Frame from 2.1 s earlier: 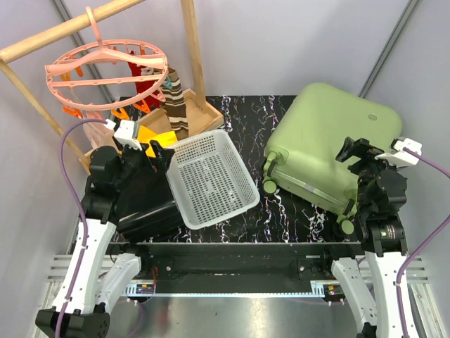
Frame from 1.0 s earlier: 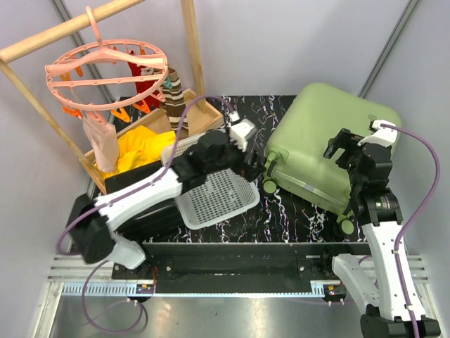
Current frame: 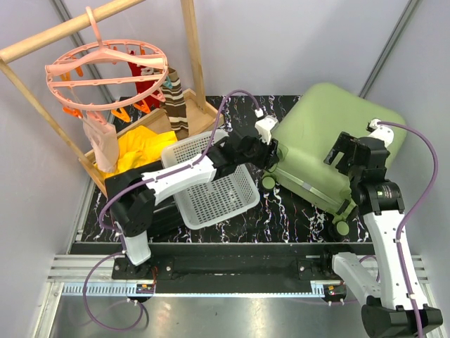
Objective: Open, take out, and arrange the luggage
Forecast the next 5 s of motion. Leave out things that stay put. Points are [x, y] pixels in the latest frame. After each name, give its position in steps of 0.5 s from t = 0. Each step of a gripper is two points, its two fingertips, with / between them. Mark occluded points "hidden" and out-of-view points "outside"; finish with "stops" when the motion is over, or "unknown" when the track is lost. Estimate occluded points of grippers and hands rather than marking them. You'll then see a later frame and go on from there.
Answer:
green hard-shell suitcase: [333, 150] [325, 151] [321, 152] [319, 148] [317, 141] [320, 134] [323, 132] stops
robot's left gripper: [270, 154]/[279, 159] [252, 150]/[261, 155] [250, 150]/[260, 155] [248, 150]/[257, 156] [253, 147]/[262, 152] [263, 141]/[272, 145] [267, 142]/[277, 145] [270, 143]/[279, 146] [254, 150]/[271, 162] [237, 151]/[255, 163] [241, 153]/[256, 164]
robot's right gripper: [332, 152]/[357, 162] [335, 161]/[361, 173] [334, 169]/[358, 184] [337, 162]/[358, 179] [348, 140]/[366, 159] [355, 126]/[373, 143] [342, 128]/[361, 141] [283, 144]/[302, 149] [279, 145]/[297, 150] [264, 150]/[280, 157] [261, 147]/[273, 152]

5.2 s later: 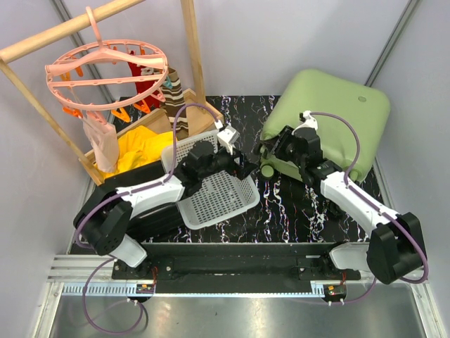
green hard-shell suitcase: [326, 133] [326, 133] [326, 133] [326, 133] [326, 133] [328, 134] [333, 136] stops
robot's left gripper: [244, 154]/[258, 165] [255, 155]/[267, 165] [239, 154]/[257, 165] [226, 152]/[245, 163] [225, 154]/[244, 165] [241, 157]/[259, 170] [260, 160]/[275, 174] [268, 174]/[283, 186] [271, 171]/[286, 180] [273, 171]/[286, 177] [276, 171]/[283, 175]
robot's right gripper: [267, 143]/[272, 145] [274, 144]/[276, 144] [264, 144]/[280, 150] [255, 145]/[271, 154] [254, 142]/[269, 151] [261, 146]/[274, 153] [280, 157]/[294, 164] [288, 157]/[291, 158] stops

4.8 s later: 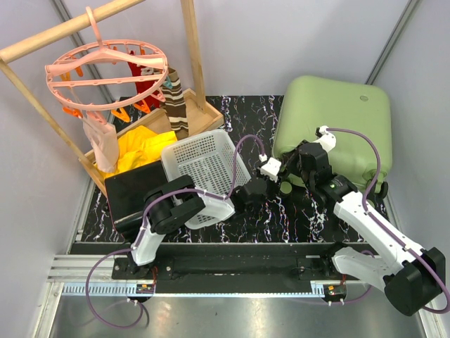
green hard-shell suitcase: [333, 137] [333, 136] [331, 135] [332, 136] [335, 137] [335, 137] [336, 137] [336, 135] [335, 130] [336, 125] [337, 123]
robot's left gripper: [275, 172]/[283, 176] [277, 171]/[278, 172] [277, 172]/[278, 173] [278, 171]/[286, 178] [276, 169]/[291, 188] [277, 160]/[294, 182] [276, 165]/[294, 181] [277, 161]/[296, 173] [281, 159]/[298, 168] [273, 149]/[291, 160] [280, 129]/[300, 140]
robot's right gripper: [285, 156]/[288, 157] [285, 154]/[288, 155] [283, 154]/[286, 155] [286, 153]/[289, 155] [299, 144]/[315, 151] [294, 149]/[316, 159] [298, 154]/[321, 164] [304, 161]/[326, 173] [305, 159]/[324, 172] [311, 157]/[329, 170] [311, 155]/[328, 167]

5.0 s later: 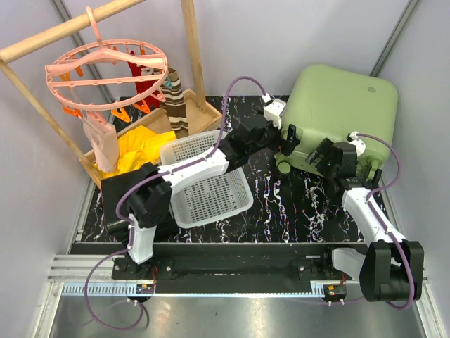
robot's left gripper: [279, 130]/[299, 141] [279, 143]/[297, 154] [284, 147]/[294, 151] [287, 149]/[295, 146] [289, 149]/[295, 144] [299, 154]/[304, 148] [304, 155]/[309, 149] [306, 157]/[311, 150] [294, 157]/[300, 152] [287, 159]/[294, 157] [293, 160]/[297, 157]
robot's right gripper: [311, 155]/[328, 167] [305, 157]/[322, 167] [290, 162]/[301, 167] [278, 164]/[288, 166] [271, 167]/[282, 169] [276, 161]/[287, 162] [287, 161]/[299, 164] [294, 161]/[294, 161] [309, 166]/[310, 166] [291, 140]/[311, 146] [288, 148]/[303, 158]

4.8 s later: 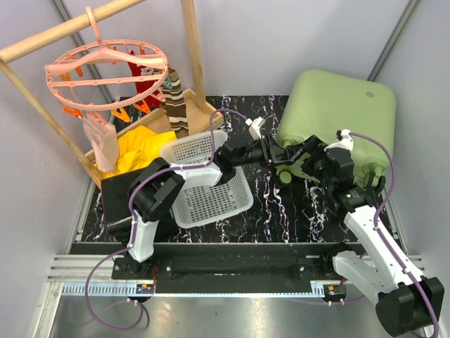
robot's left gripper: [291, 159]/[296, 156] [292, 161]/[296, 157] [286, 165]/[293, 165] [278, 154]/[291, 163] [266, 164]/[277, 169] [275, 159]/[285, 164] [279, 161]/[285, 163] [280, 160]/[280, 160] [279, 161]/[279, 161] [277, 160]/[277, 160] [281, 163]/[281, 163]
robot's right gripper: [288, 148]/[304, 158] [289, 147]/[298, 155] [292, 150]/[296, 154] [294, 146]/[296, 148] [294, 145]/[296, 147] [295, 146]/[296, 147] [295, 146]/[296, 147] [295, 145]/[296, 146] [290, 143]/[291, 144] [287, 141]/[287, 142] [285, 140]/[286, 141]

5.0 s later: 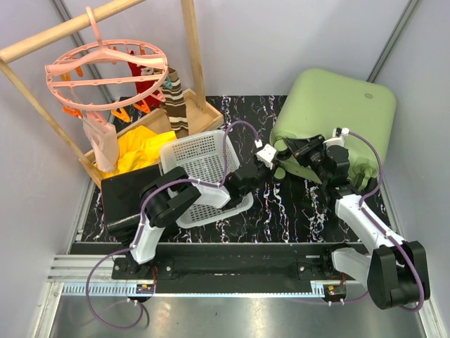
green hard-shell suitcase: [333, 129] [333, 130] [333, 131] [329, 133] [326, 135] [324, 136] stops
robot's left gripper: [281, 163]/[281, 163] [288, 169]/[288, 169] [291, 171]/[291, 171] [286, 170]/[286, 170] [281, 168]/[281, 168] [284, 170]/[284, 170] [287, 173]/[287, 173] [290, 175]/[290, 175] stops
robot's right gripper: [285, 140]/[286, 142] [288, 144]/[288, 145] [285, 145]/[286, 146] [276, 141]/[277, 142] [261, 134]/[263, 134] [264, 136]/[268, 138] [281, 149]/[295, 154] [310, 163]/[335, 172] [330, 171]/[357, 181] [331, 176]/[355, 182] [334, 181]/[349, 184]

